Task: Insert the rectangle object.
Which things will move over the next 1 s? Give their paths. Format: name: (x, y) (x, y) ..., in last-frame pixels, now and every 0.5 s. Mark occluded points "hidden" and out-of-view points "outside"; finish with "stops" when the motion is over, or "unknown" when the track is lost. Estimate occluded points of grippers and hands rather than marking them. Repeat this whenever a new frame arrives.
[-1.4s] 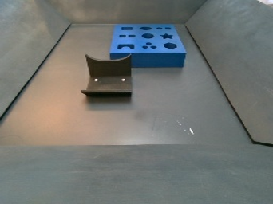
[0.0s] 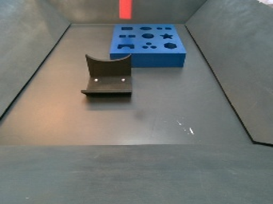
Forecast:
red rectangular peg: (125, 8) (127, 13) (126, 15)

